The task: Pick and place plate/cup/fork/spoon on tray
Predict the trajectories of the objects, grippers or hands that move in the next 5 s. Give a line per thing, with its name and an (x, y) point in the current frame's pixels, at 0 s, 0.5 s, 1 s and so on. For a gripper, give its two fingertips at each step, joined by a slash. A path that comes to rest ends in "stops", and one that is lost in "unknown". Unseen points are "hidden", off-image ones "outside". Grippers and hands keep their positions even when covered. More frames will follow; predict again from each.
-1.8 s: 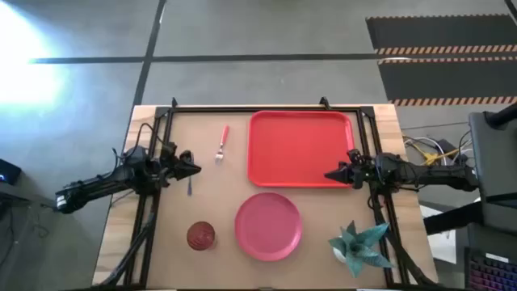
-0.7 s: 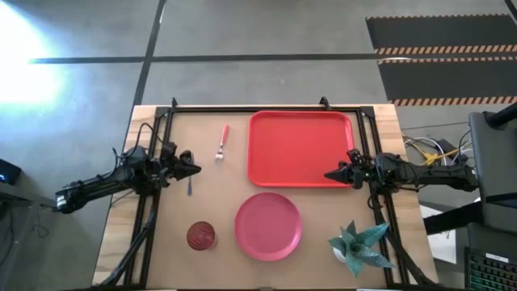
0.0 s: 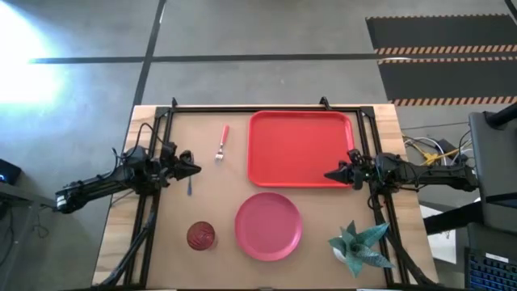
robot's left gripper: (200, 171)/(200, 172) (201, 171)/(200, 172) (201, 170)/(200, 171) (195, 163)/(194, 164) (151, 140)/(150, 143) (167, 130)/(161, 140) (152, 138)/(144, 148) stops
robot's right gripper: (322, 177)/(322, 177) (322, 177)/(322, 177) (322, 177)/(322, 177) (322, 177)/(322, 177) (349, 149)/(348, 148) (320, 149)/(317, 139) (290, 185)/(290, 177) (295, 211)/(296, 203) (293, 211)/(294, 203) (288, 206)/(288, 198) (286, 201)/(287, 194)

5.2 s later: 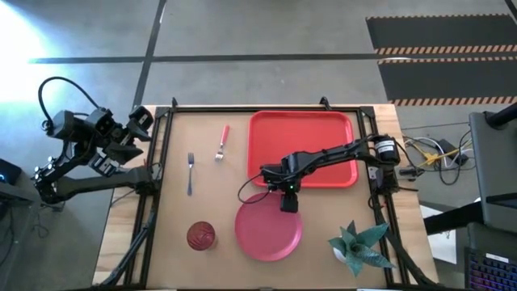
pink plate: (268, 226) (268, 226) (268, 226) (271, 225) (279, 235) (271, 225) (284, 199) (305, 170) (318, 154) (322, 157) (323, 160)
robot's right gripper: (286, 201)/(287, 194) (286, 204)/(286, 194) (285, 206)/(286, 196) (285, 205)/(286, 198) (282, 207)/(282, 206) (269, 193)/(269, 192) (286, 135)/(286, 135) (325, 116)/(325, 116) (334, 132)/(334, 132) (343, 134)/(343, 134) (342, 140)/(342, 139)

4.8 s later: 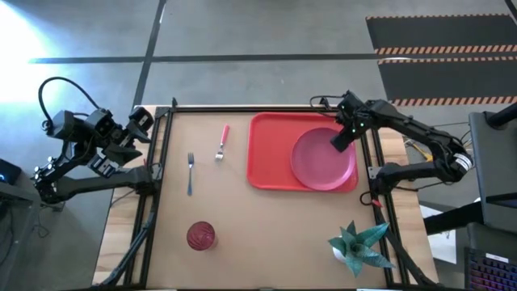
robot's left gripper: (153, 142)/(145, 152) (153, 142)/(145, 152) (153, 142)/(145, 152) (168, 144)/(160, 153) (183, 142)/(177, 150) (181, 140)/(175, 150) (184, 143)/(181, 150) (169, 143)/(165, 151) (158, 144)/(154, 152) stops
robot's right gripper: (341, 138)/(341, 138) (342, 140)/(343, 139) (338, 138)/(342, 135) (307, 122)/(307, 119) (296, 138)/(296, 134) (281, 146)/(280, 142) (284, 139)/(284, 139) (300, 167)/(300, 167) (295, 173)/(295, 172) (300, 172)/(300, 172) (285, 175)/(286, 175)

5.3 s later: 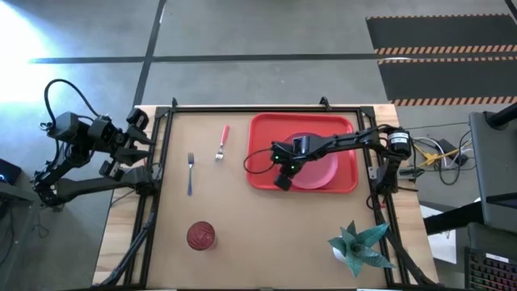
robot's left gripper: (158, 144)/(154, 152) (158, 144)/(154, 152) (165, 142)/(163, 149) (193, 127)/(195, 133) (218, 138)/(223, 147) (224, 138)/(230, 146) (206, 137)/(212, 145) (185, 143)/(192, 152) (190, 153)/(196, 160) stops
robot's right gripper: (281, 174)/(281, 174) (270, 171)/(270, 170) (277, 170)/(277, 170) (251, 146)/(251, 145) (267, 136)/(267, 136) (279, 142)/(279, 141) (281, 143)/(281, 143) (281, 143)/(281, 143) stops

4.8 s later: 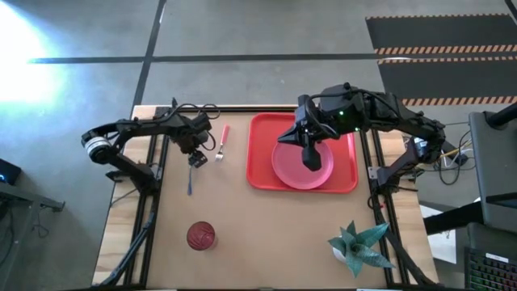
blue-handled fork: (190, 174) (190, 174) (195, 173) (207, 167) (218, 161) (236, 151) (252, 155) (257, 161) (260, 164) stops
robot's left gripper: (193, 151)/(199, 159) (191, 153)/(196, 161) (195, 156)/(196, 157) (197, 156)/(197, 156) (214, 141)/(214, 141) (229, 129)/(229, 129) (251, 130)/(251, 130) (259, 138)/(259, 138) (264, 142)/(264, 142) stops

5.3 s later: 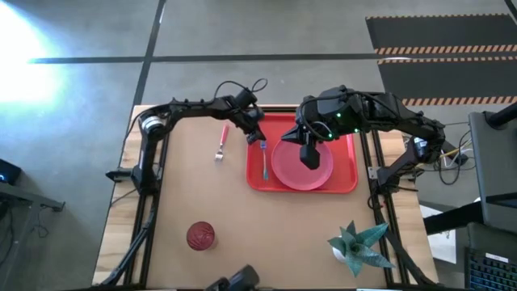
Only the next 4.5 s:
robot's left gripper: (266, 137)/(266, 137) (264, 137)/(264, 137) (264, 138)/(264, 138) (265, 137)/(265, 139) (267, 138)/(267, 140) (261, 129)/(260, 132) (236, 129)/(233, 134) (213, 145)/(209, 150) (208, 150)/(205, 155) (211, 152)/(208, 156)
robot's right gripper: (283, 139)/(283, 139) (283, 139)/(283, 138) (283, 139)/(283, 138) (283, 139)/(283, 138) (283, 139)/(283, 139) (290, 148)/(290, 147) (304, 165)/(304, 165) (307, 172)/(308, 171) stops

